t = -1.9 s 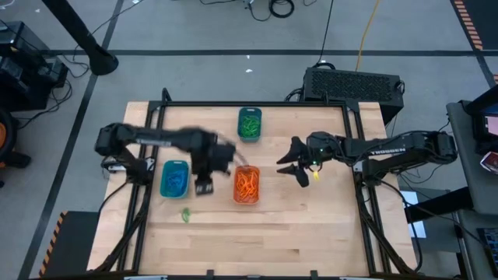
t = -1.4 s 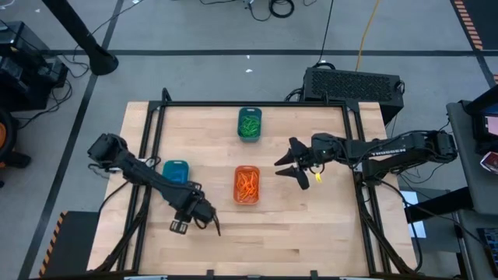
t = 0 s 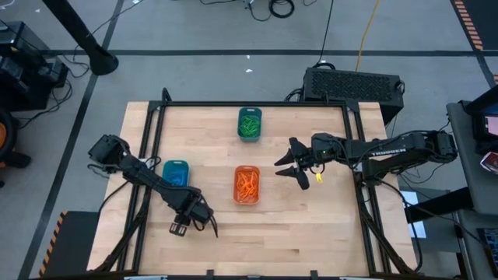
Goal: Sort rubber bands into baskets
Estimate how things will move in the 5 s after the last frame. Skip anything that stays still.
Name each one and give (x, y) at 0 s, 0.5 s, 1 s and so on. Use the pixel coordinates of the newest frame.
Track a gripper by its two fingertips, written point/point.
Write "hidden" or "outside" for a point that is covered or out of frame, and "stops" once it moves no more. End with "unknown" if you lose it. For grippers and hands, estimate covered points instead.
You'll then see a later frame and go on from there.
robot's left gripper: (187, 212)/(184, 219) (193, 216)/(192, 216) (206, 209)/(205, 209) (193, 205)/(190, 213) (192, 213)/(188, 223) (189, 215)/(187, 219) (199, 212)/(199, 213) (225, 188)/(225, 188) (247, 128)/(247, 128) (252, 118)/(252, 118) (251, 117)/(252, 120)
robot's right gripper: (275, 173)/(274, 166) (275, 173)/(274, 165) (276, 174)/(275, 166) (276, 174)/(275, 167) (276, 174)/(275, 167) (276, 174)/(275, 167) (276, 174)/(275, 167) (276, 174)/(275, 166) (275, 155)/(276, 146) stops

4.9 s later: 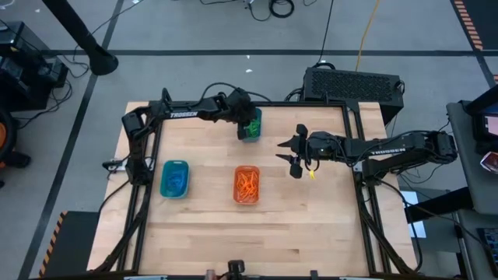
robot's left gripper: (252, 118)/(252, 121) (250, 114)/(251, 119) (234, 109)/(236, 115) (210, 128)/(212, 135) (210, 144)/(211, 151) (210, 151)/(210, 158) stops
robot's right gripper: (276, 155)/(277, 146) (276, 155)/(277, 146) (278, 155)/(279, 147) (294, 152)/(296, 145) (299, 149)/(301, 141) (305, 150)/(307, 143) (315, 152)/(315, 152) (310, 154)/(310, 154) stops

